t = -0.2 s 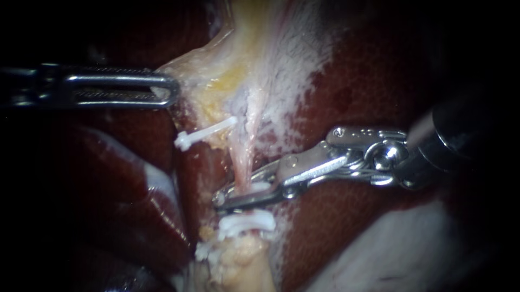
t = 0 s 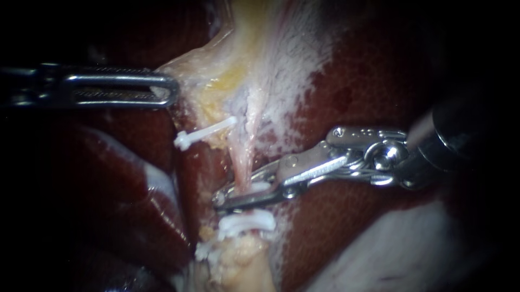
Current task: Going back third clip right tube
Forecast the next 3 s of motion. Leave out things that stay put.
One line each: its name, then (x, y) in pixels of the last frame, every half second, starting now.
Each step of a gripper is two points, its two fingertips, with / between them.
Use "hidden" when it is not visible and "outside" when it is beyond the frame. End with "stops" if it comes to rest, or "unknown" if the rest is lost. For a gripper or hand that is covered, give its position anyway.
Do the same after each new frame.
white surgical clip: (245, 193) (246, 189) (248, 184) (247, 183) (249, 181) (254, 181) (259, 182)
gallbladder with tubes: (229, 83) (229, 82) (228, 81) (227, 80) (228, 79) (235, 83) (241, 88)
left gripper: (175, 84)/(176, 95) (175, 84)/(176, 95) (174, 84)/(175, 95) (172, 81)/(173, 92) (173, 78)/(174, 89) (186, 84)/(187, 94) (197, 90)/(199, 101)
right gripper: (215, 197)/(217, 210) (234, 177)/(236, 206) (252, 156)/(255, 202) (300, 136)/(307, 191) (331, 122)/(339, 180) (328, 124)/(335, 184) (327, 126)/(334, 186)

